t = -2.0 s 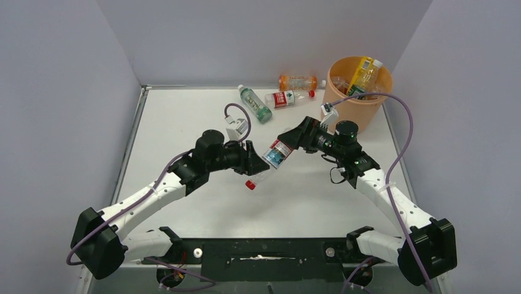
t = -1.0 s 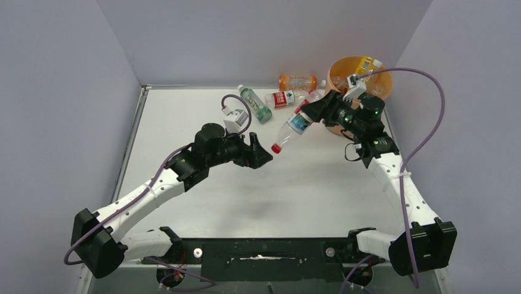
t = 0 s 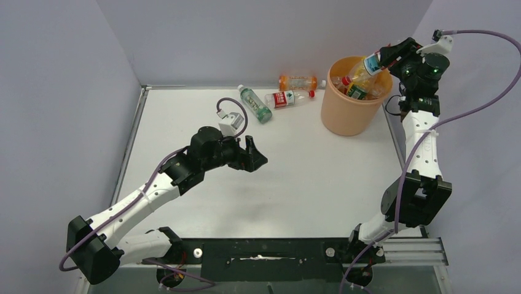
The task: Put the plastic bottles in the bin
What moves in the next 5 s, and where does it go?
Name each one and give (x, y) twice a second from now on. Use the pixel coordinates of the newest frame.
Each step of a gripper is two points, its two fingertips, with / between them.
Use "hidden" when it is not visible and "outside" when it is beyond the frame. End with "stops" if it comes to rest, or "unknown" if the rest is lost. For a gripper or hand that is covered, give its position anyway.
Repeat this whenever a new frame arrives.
clear bottle with red and blue label: (370, 65) (366, 68) (361, 72) (357, 76) stops
robot's left gripper: (250, 154)/(267, 159) (249, 156)/(266, 161) (249, 157)/(266, 162) (249, 157)/(266, 162) (252, 157)/(270, 160) (244, 134)/(262, 132) (239, 127)/(257, 123) (237, 115)/(252, 108) (235, 115)/(250, 107) (242, 112)/(255, 103) (247, 114)/(259, 104)
robot's right gripper: (384, 50)/(397, 57) (370, 50)/(387, 57) (356, 58)/(380, 65) (376, 53)/(402, 62) (368, 79)/(392, 89) (365, 94)/(386, 106) (316, 139)/(334, 145) (296, 170)/(313, 174) stops

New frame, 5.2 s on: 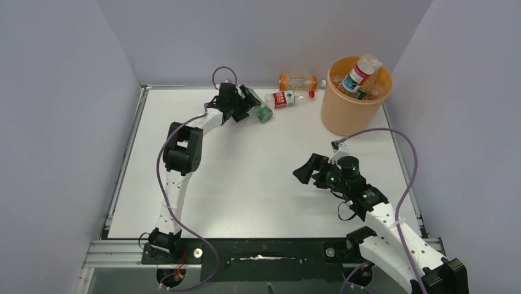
green-label bottle with white cap: (256, 104) (256, 104) (256, 106) (256, 121) (260, 138) (271, 153) (277, 167) (282, 174) (286, 178) (288, 179) (289, 177)
robot's left gripper: (248, 114)/(259, 103) (251, 110)/(261, 99) (254, 109)/(259, 103) (247, 129)/(253, 124) (258, 140)/(266, 137) (264, 157)/(273, 158) (271, 170)/(280, 173) (278, 175)/(286, 180) (282, 178)/(290, 183) (285, 179)/(292, 184) (283, 177)/(294, 185)
robot's right gripper: (294, 172)/(312, 175) (294, 173)/(312, 176) (294, 173)/(312, 176) (294, 177)/(313, 180) (293, 180)/(311, 183) (291, 169)/(310, 172) (289, 146)/(308, 147) (294, 143)/(309, 145) (289, 158)/(303, 160) (291, 161)/(298, 161) (290, 161)/(298, 161)

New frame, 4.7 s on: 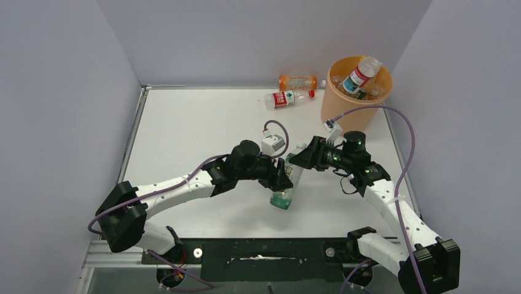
clear bottle with red and blue label: (358, 78) (358, 78) (358, 78) (358, 78) (358, 78) (357, 77) (344, 68) (340, 64) stops
green-label bottle with white cap: (289, 178) (290, 175) (313, 122) (369, 88) (410, 68) (398, 74) (376, 81) (373, 84) stops
yellowish bottle with white cap: (366, 84) (366, 84) hidden (366, 84) (366, 84) (365, 84) (355, 78) stops
robot's left gripper: (284, 178)/(292, 184) (282, 172)/(296, 182) (264, 148)/(282, 158) (250, 151)/(269, 159) (252, 154)/(270, 161) stops
robot's right gripper: (291, 160)/(298, 161) (292, 157)/(300, 158) (314, 106)/(326, 108) (392, 59)/(408, 64) (435, 50)/(450, 59) (411, 63)/(423, 71) (392, 64)/(403, 71) (384, 71)/(396, 77) (373, 67)/(388, 72) (375, 75)/(395, 83) (370, 77)/(392, 87)

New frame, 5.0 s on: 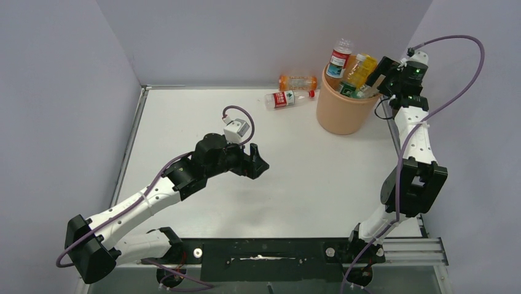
green-label bottle with white cap: (372, 86) (377, 83) (381, 80) stops
robot's left gripper: (250, 157)/(268, 165) (251, 156)/(270, 165) (258, 145)/(277, 154) (255, 144)/(274, 152) (254, 132)/(274, 141) (245, 106)/(263, 113) (257, 101)/(271, 111) (262, 90)/(275, 102) (268, 96)/(279, 109) (277, 96)/(287, 108) (279, 102)/(286, 110)
robot's right gripper: (370, 77)/(392, 87) (380, 72)/(404, 84) (341, 113)/(362, 122) (279, 180)/(298, 179) (278, 183)/(297, 181) (279, 187)/(299, 186) stops

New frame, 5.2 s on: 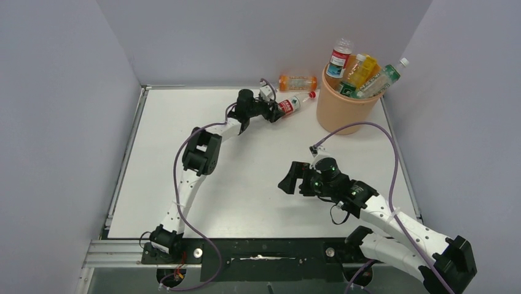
clear bottle with red and white label: (292, 105) (283, 125) (284, 130) (277, 152) (283, 175) (278, 172) (271, 165) (267, 157) (269, 150) (272, 142) (273, 141)
robot's left gripper: (278, 105)/(285, 113) (268, 126)/(275, 132) (267, 133)/(276, 140) (257, 152)/(267, 157) (265, 175)/(272, 178) (266, 179)/(272, 179) (256, 168)/(264, 166) (250, 168)/(261, 166) (237, 147)/(255, 148) (255, 111)/(271, 112) (259, 123)/(273, 125)
robot's right gripper: (279, 185)/(299, 186) (280, 171)/(301, 170) (285, 153)/(308, 151) (293, 149)/(318, 145) (298, 161)/(322, 158) (290, 170)/(313, 161) (285, 164)/(306, 153) (276, 142)/(295, 133) (266, 162)/(285, 152) (267, 167)/(286, 159) (274, 162)/(293, 156)

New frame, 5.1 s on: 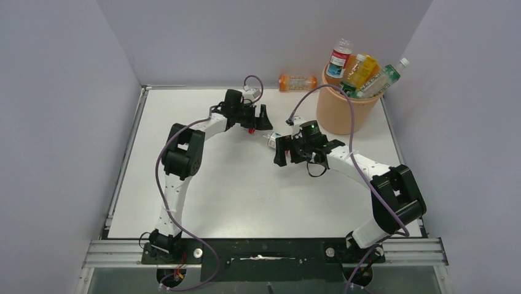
clear bottle with red and white label: (274, 141) (272, 147) (275, 152) (278, 156) (283, 154) (286, 152) (294, 137) (302, 122) (313, 107) (335, 90) (357, 73)
robot's left gripper: (258, 125)/(272, 128) (255, 133)/(269, 135) (253, 142)/(268, 144) (267, 152)/(281, 156) (273, 158)/(287, 162) (273, 161)/(286, 167) (254, 156)/(269, 159) (238, 148)/(255, 149) (238, 152)/(255, 152) stops
robot's right gripper: (275, 161)/(294, 155) (280, 158)/(299, 154) (288, 167)/(309, 163) (296, 157)/(318, 155) (300, 149)/(321, 148) (279, 138)/(299, 139) (271, 149)/(290, 149) (277, 147)/(289, 147) (314, 83)/(328, 84) (357, 50)/(373, 53) (365, 47)/(381, 50)

